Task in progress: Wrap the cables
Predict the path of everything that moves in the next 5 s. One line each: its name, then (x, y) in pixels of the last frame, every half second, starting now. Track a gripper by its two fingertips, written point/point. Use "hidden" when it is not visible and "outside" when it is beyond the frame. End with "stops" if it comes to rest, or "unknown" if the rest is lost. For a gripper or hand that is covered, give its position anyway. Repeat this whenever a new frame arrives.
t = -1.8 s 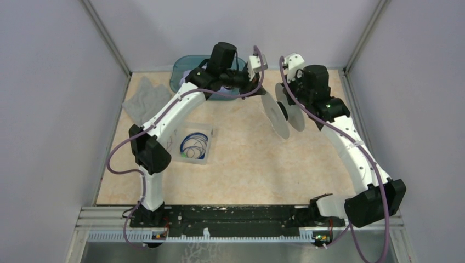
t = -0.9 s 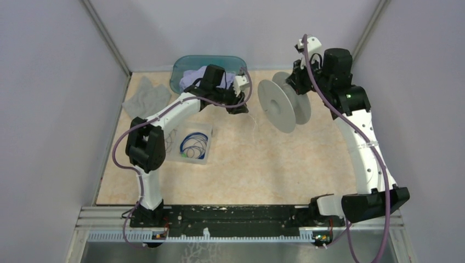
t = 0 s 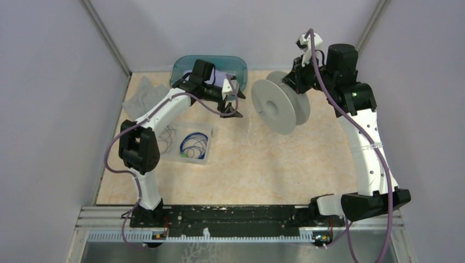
grey cable spool: (280, 103) (280, 105) (291, 91) (304, 75) (302, 73) (293, 78) (291, 81) (293, 81) (292, 87) (293, 82) (295, 82)
thin white cable: (250, 127) (250, 129) (258, 118) (264, 114) (266, 108) (264, 101) (264, 108) (272, 117) (274, 121) (271, 121) (270, 120)
robot's left gripper: (245, 99)/(243, 116) (251, 110)/(246, 125) (246, 129)/(246, 129) (223, 153)/(223, 153) (228, 147)/(224, 157) (243, 119)/(241, 134) (263, 121)/(263, 128) (269, 141)/(269, 142) (272, 141)/(272, 142) (257, 140)/(258, 152) (255, 138)/(256, 148)
robot's right gripper: (284, 79)/(285, 78) (283, 82)/(284, 81) (294, 70)/(294, 70) (317, 46)/(318, 46) (311, 49)/(312, 49) (300, 54)/(301, 53) (298, 57)/(299, 57) (301, 56)/(302, 56) (299, 65)/(300, 65) (302, 59)/(303, 59) (304, 59)/(304, 59)

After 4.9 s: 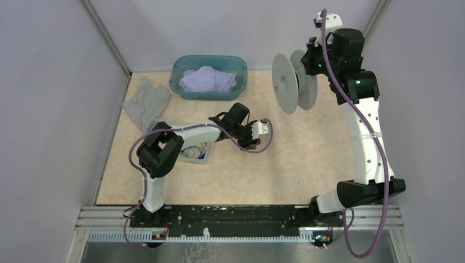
grey cable spool: (295, 81) (295, 83) (295, 85) (296, 84) (295, 87) (294, 104) (294, 116) (289, 123) (283, 119) (281, 97) (280, 81)
thin white cable: (270, 121) (268, 119) (269, 120) (271, 123) (276, 129) (281, 127) (255, 99) (242, 72) (228, 79) (229, 85) (242, 106)
robot's left gripper: (255, 138)/(256, 148) (254, 135)/(253, 147) (253, 130)/(254, 141) (258, 148)/(258, 148) (268, 174)/(268, 174) (282, 149)/(282, 149) (257, 80)/(257, 80) (226, 51)/(226, 51) (199, 58)/(199, 58) (203, 82)/(203, 82) (227, 115)/(227, 115)
robot's right gripper: (304, 59)/(304, 58) (304, 60)/(304, 59) (303, 62)/(304, 61) (304, 61)/(304, 61) (303, 58)/(303, 58) (299, 80)/(300, 80) (298, 96)/(298, 96) (290, 104)/(290, 104) (283, 99)/(284, 99) (284, 74)/(285, 74) (289, 58)/(289, 58)

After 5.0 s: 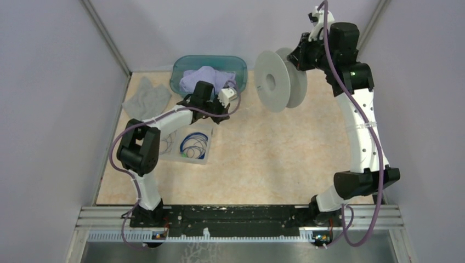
grey cable spool: (280, 80) (283, 74) (282, 86) (280, 98) (277, 111) (270, 118) (263, 121) (262, 111) (264, 95) (264, 87) (263, 86)
thin white cable: (243, 108) (256, 121) (262, 121) (267, 121) (267, 110) (256, 99) (245, 95) (240, 103) (241, 106) (242, 102) (241, 101)
robot's left gripper: (229, 117)/(229, 117) (244, 136)/(244, 136) (257, 150)/(257, 150) (270, 142)/(270, 142) (269, 111)/(269, 111) (262, 89)/(262, 89) (246, 86)/(246, 86) (239, 102)/(239, 102) (242, 106)/(242, 107) (244, 107)/(245, 110) (247, 102)/(248, 107)
robot's right gripper: (289, 57)/(290, 57) (294, 54)/(295, 54) (292, 69)/(293, 69) (285, 80)/(285, 80) (281, 91)/(281, 91) (270, 99)/(270, 98) (264, 103)/(265, 102) (263, 88)/(264, 88) (270, 70)/(271, 70) (272, 62)/(272, 61) (271, 60)/(271, 60)

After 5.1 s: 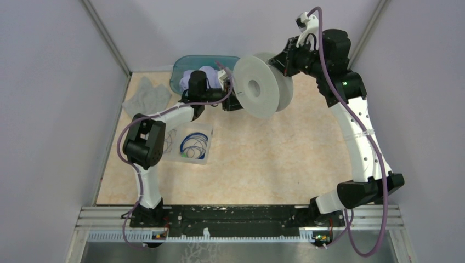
grey cable spool: (263, 86) (265, 84) (271, 83) (274, 88) (276, 97) (278, 106) (277, 104) (277, 87) (274, 75) (271, 74) (274, 73)
thin white cable: (240, 100) (244, 100) (256, 108) (264, 112) (268, 112) (272, 113) (268, 110) (259, 103) (250, 95) (247, 93) (253, 99)
robot's left gripper: (248, 103)/(248, 106) (248, 110)/(248, 110) (251, 121)/(251, 121) (272, 130)/(272, 130) (273, 122)/(273, 122) (272, 115)/(272, 116) (267, 109)/(268, 111) (239, 103)/(242, 111) (243, 107)/(244, 121) (254, 107)/(254, 120) (264, 117)/(264, 120)
robot's right gripper: (271, 60)/(271, 60) (274, 59)/(275, 58) (283, 59)/(284, 59) (282, 72)/(283, 72) (280, 80)/(280, 80) (280, 86)/(280, 86) (279, 87)/(280, 87) (285, 62)/(286, 62) (283, 45)/(284, 45) (279, 47)/(280, 47) (279, 50)/(279, 50)

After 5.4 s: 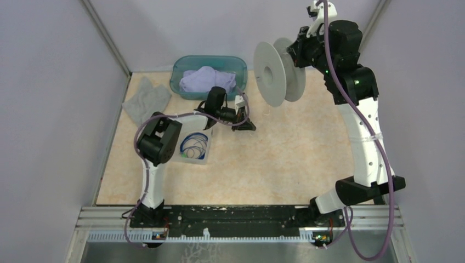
grey cable spool: (280, 72) (285, 76) (284, 97) (279, 108) (273, 111) (266, 112) (261, 101) (257, 92) (255, 83) (257, 78) (258, 76)
thin white cable: (260, 108) (267, 127) (265, 114) (241, 92) (232, 88) (229, 90) (227, 102) (233, 107) (234, 100) stops
robot's left gripper: (256, 129)/(256, 129) (255, 150)/(255, 150) (261, 118)/(261, 118) (239, 85)/(239, 85) (227, 69)/(227, 69) (219, 74)/(219, 74) (223, 92)/(223, 92) (230, 107)/(230, 107) (238, 108)/(238, 109) (236, 113)/(239, 120) (235, 114)/(238, 121)
robot's right gripper: (289, 48)/(290, 48) (293, 49)/(294, 49) (288, 76)/(289, 76) (282, 88)/(283, 87) (272, 93)/(273, 93) (265, 94)/(266, 93) (264, 76)/(265, 75) (264, 68)/(264, 67) (262, 57)/(263, 57) (266, 51)/(267, 51) (266, 52)/(267, 52)

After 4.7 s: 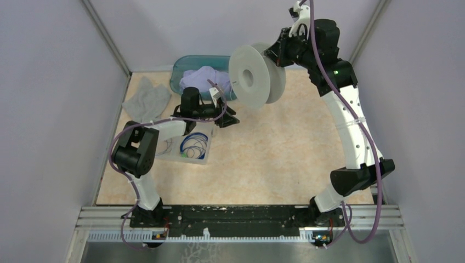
grey cable spool: (257, 76) (259, 74) (267, 73) (275, 77) (279, 94) (282, 111) (277, 116) (271, 120) (269, 111) (268, 93) (265, 86)
thin white cable: (235, 98) (237, 101) (249, 116) (261, 128) (256, 106) (252, 84) (240, 72) (230, 75) (226, 85) (228, 94) (229, 98)
robot's left gripper: (236, 113)/(240, 121) (236, 119)/(238, 123) (247, 143)/(247, 143) (257, 147)/(257, 147) (265, 124)/(265, 124) (258, 85)/(258, 85) (232, 57)/(232, 57) (213, 50)/(213, 50) (204, 72)/(204, 72) (221, 95)/(221, 96) (224, 105)/(226, 109)
robot's right gripper: (266, 51)/(267, 51) (268, 51)/(268, 51) (280, 42)/(281, 41) (284, 58)/(285, 58) (284, 76)/(284, 76) (284, 94)/(285, 93) (280, 97)/(281, 96) (271, 101)/(271, 101) (269, 93)/(270, 93) (274, 64)/(274, 63) (271, 56)/(271, 56)

